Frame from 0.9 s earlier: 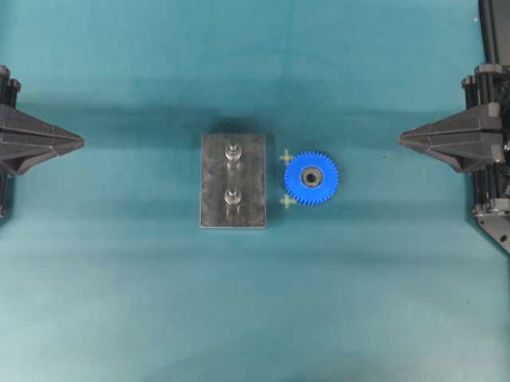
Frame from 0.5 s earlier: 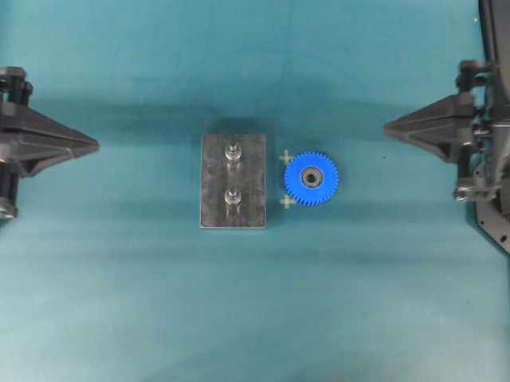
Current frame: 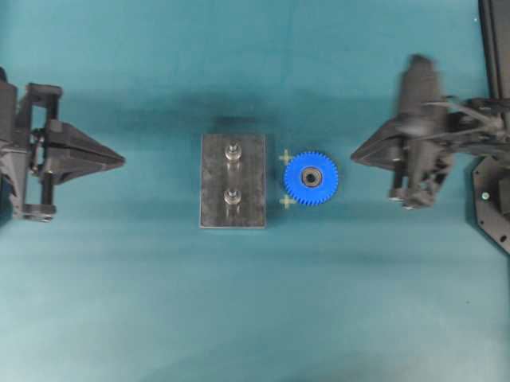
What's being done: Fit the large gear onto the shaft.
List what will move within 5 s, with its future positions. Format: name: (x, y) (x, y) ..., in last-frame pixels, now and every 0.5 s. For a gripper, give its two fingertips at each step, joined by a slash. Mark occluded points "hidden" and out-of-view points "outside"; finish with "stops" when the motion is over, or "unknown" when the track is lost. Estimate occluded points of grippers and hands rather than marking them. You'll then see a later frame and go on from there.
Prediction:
large blue gear: (312, 178) (312, 178) (312, 178) (312, 178) (312, 178) (312, 178) (312, 178) (312, 178) (312, 178) (298, 158) (254, 145)
left gripper: (125, 159)/(125, 162) (142, 167)/(142, 170) (161, 169)/(161, 173) (161, 169)/(161, 173) (161, 169)/(161, 173) (162, 170)/(162, 173) stops
right gripper: (351, 155)/(351, 158) (334, 154)/(335, 157) (309, 171)/(308, 180) (310, 170)/(308, 179) (310, 169)/(308, 178) (310, 170)/(308, 179) (311, 171)/(309, 179) (312, 173)/(309, 180) (312, 174)/(310, 181) (299, 154)/(297, 162) (255, 141)/(252, 149)

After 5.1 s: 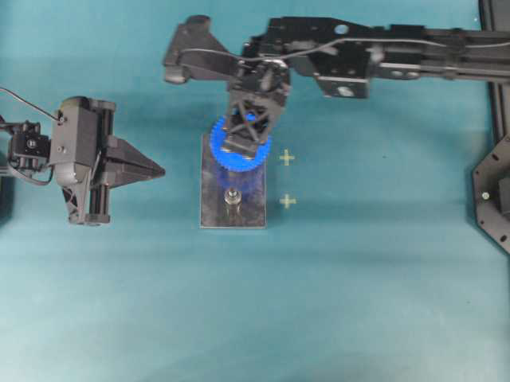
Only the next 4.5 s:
left gripper: (165, 170)/(165, 174) (162, 172)/(162, 175) (162, 172)/(162, 175) (162, 172)/(162, 175) (162, 172)/(162, 175) (162, 172)/(162, 175) (161, 173)/(161, 176) (160, 173)/(160, 176) (158, 171)/(158, 174) (149, 164)/(149, 167)
right gripper: (241, 138)/(238, 146) (234, 140)/(232, 148) (234, 141)/(231, 148) (234, 143)/(232, 151) (234, 144)/(233, 151) (234, 155)/(233, 161) (226, 141)/(224, 148) (226, 132)/(225, 138) (245, 127)/(244, 133) (280, 135)/(279, 141)

